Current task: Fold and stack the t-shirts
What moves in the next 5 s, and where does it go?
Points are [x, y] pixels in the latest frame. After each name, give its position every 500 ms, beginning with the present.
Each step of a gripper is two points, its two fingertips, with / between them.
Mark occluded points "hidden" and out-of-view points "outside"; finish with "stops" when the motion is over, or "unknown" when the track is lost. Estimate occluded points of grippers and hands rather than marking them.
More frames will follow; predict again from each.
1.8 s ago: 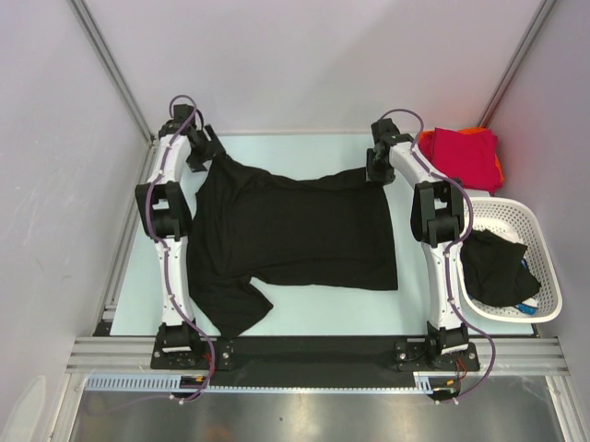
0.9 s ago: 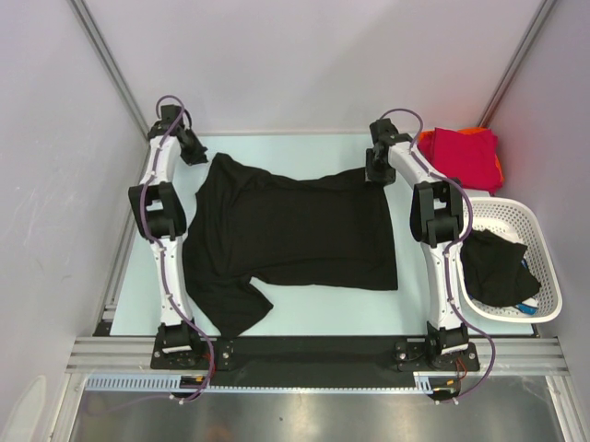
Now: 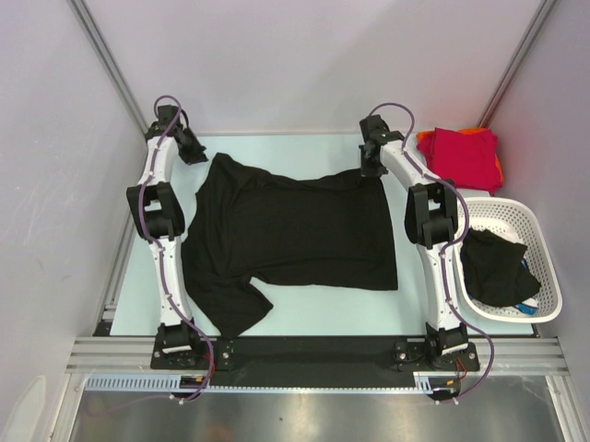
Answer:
robot's left gripper: [206, 160]/[206, 160] [206, 159]/[206, 159] [200, 158]/[216, 146] [217, 165]/[222, 160] [217, 162]/[217, 162] [213, 184]/[213, 183] [198, 186]/[221, 168] [219, 182]/[236, 168] [203, 182]/[225, 168] [204, 196]/[221, 187] [210, 186]/[216, 182]
robot's right gripper: [370, 179]/[370, 179] [370, 173]/[370, 173] [374, 165]/[374, 165] [376, 166]/[376, 166] [377, 170]/[377, 170] [384, 173]/[384, 173] [383, 178]/[383, 178] stops

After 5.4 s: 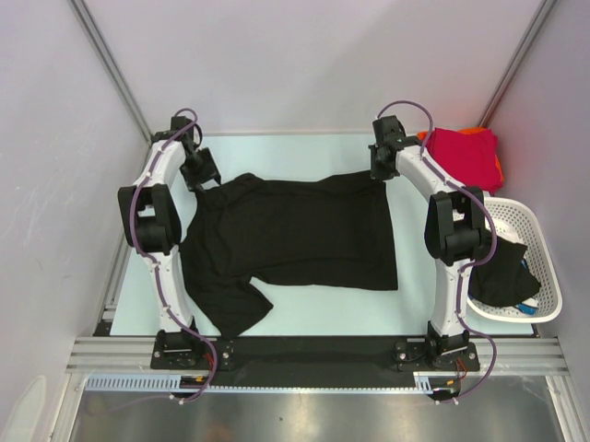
robot's left gripper: [206, 192]/[221, 185] [215, 192]/[215, 192] [214, 198]/[214, 198] [204, 215]/[213, 212] [199, 185]/[216, 179] [216, 189]/[216, 189] [214, 189]/[214, 189] [202, 218]/[217, 214] [204, 184]/[222, 176] [213, 186]/[229, 179] [195, 192]/[211, 185]
robot's right gripper: [378, 179]/[378, 179] [377, 181]/[377, 181] [377, 181]/[377, 181] [387, 204]/[387, 204] [385, 198]/[385, 198] [384, 197]/[384, 197] [383, 197]/[383, 197] [386, 204]/[386, 204] [384, 208]/[386, 208] stops

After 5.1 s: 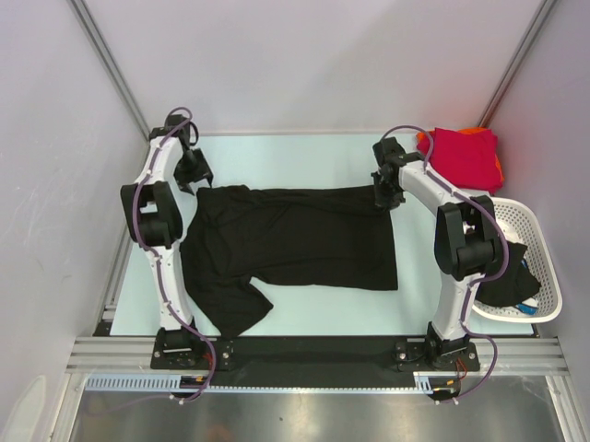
robot's left gripper: [195, 194]/[210, 186] [202, 189]/[210, 185] [203, 189]/[211, 185] [203, 191]/[210, 188] [206, 191]/[206, 191] [203, 187]/[203, 187] [207, 231]/[207, 231] [201, 243]/[210, 240] [207, 212]/[226, 206] [235, 211]/[235, 211] [243, 215]/[243, 215]

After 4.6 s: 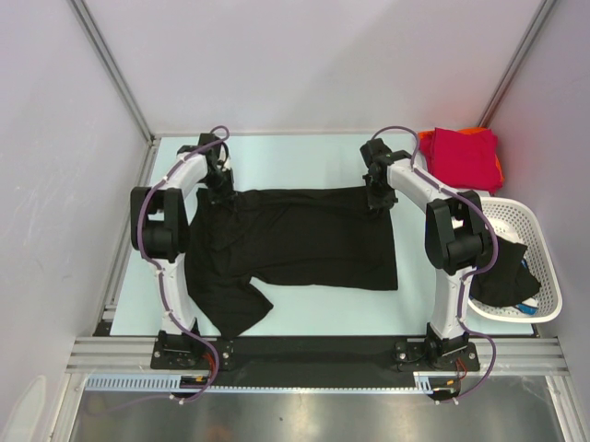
robot's left gripper: [235, 210]/[235, 210] [247, 223]/[247, 223] [237, 234]/[253, 234] [233, 223]/[250, 222] [230, 211]/[247, 210] [195, 220]/[210, 213] [206, 212]/[218, 206] [202, 212]/[215, 206] [209, 217]/[209, 217] [196, 211]/[196, 211] [181, 214]/[196, 207]
robot's right gripper: [377, 212]/[381, 212] [377, 212]/[381, 212] [379, 211]/[379, 211] [391, 209]/[391, 209] [390, 221]/[402, 220] [387, 203]/[400, 202] [382, 202]/[395, 201] [379, 203]/[392, 203] [378, 203]/[390, 202] [374, 203]/[386, 202] [373, 205]/[385, 203]

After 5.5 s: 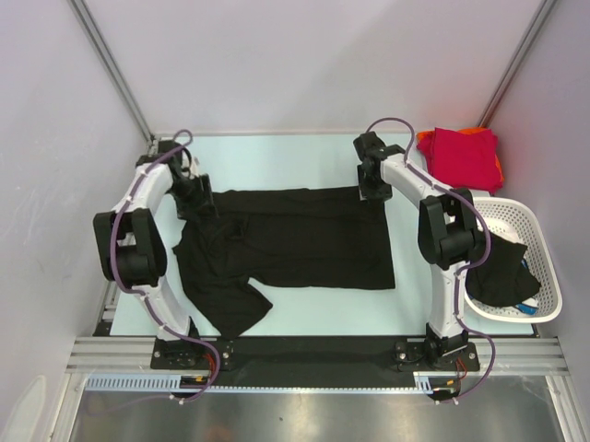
robot's left gripper: [200, 221]/[217, 215] [222, 239]/[225, 238] [229, 247]/[229, 247] [229, 249]/[244, 249] [220, 239]/[236, 239] [232, 238]/[232, 238] [223, 250]/[240, 250] [215, 225]/[238, 224] [230, 234]/[235, 233] [232, 257]/[232, 257] [232, 221]/[232, 221]

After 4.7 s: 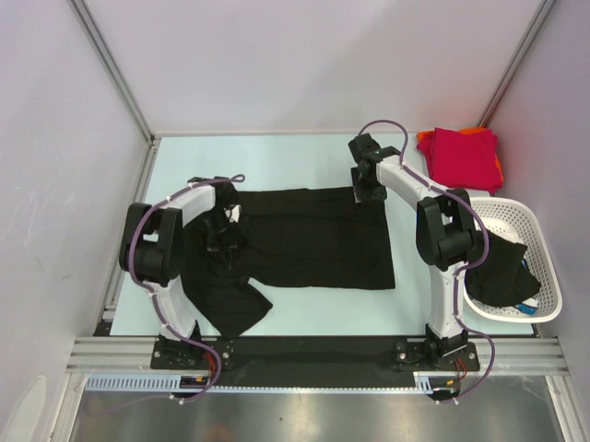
robot's left gripper: [230, 266]/[230, 266] [239, 214]/[239, 214] [238, 237]/[238, 237] [234, 269]/[234, 269] [232, 209]/[249, 208] [213, 197]/[229, 194] [204, 211]/[221, 207] [198, 215]/[208, 212] [206, 212]/[207, 212] stops
robot's right gripper: [363, 205]/[374, 203] [361, 207]/[372, 205] [363, 206]/[374, 204] [363, 206]/[374, 204] [361, 199]/[372, 198] [373, 190]/[382, 190] [373, 190]/[382, 190] [369, 188]/[378, 189] [369, 193]/[379, 193] [377, 176]/[388, 176] [358, 185]/[368, 185]

